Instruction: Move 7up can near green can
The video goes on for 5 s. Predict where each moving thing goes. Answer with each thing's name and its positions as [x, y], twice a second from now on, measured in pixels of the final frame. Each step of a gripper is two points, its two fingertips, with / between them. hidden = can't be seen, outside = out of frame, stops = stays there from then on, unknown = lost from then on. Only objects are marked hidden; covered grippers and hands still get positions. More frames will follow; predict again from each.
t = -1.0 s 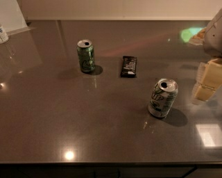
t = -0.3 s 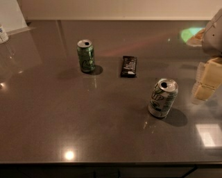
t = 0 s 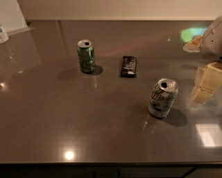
silver and green 7up can: [163, 98] [163, 98] [163, 98] [163, 98] [160, 95] [156, 91] [145, 83] [131, 75] [117, 69] [109, 66] [102, 64]
robot gripper: [193, 105]/[184, 48] [189, 108]/[179, 57] [180, 115]/[171, 63] [171, 116]/[164, 70] [163, 109]/[158, 72] [155, 98]/[153, 72] [142, 86]/[144, 66] [127, 78]/[130, 59] [113, 71]/[117, 53] [104, 67]/[108, 50] [98, 65]/[101, 48]

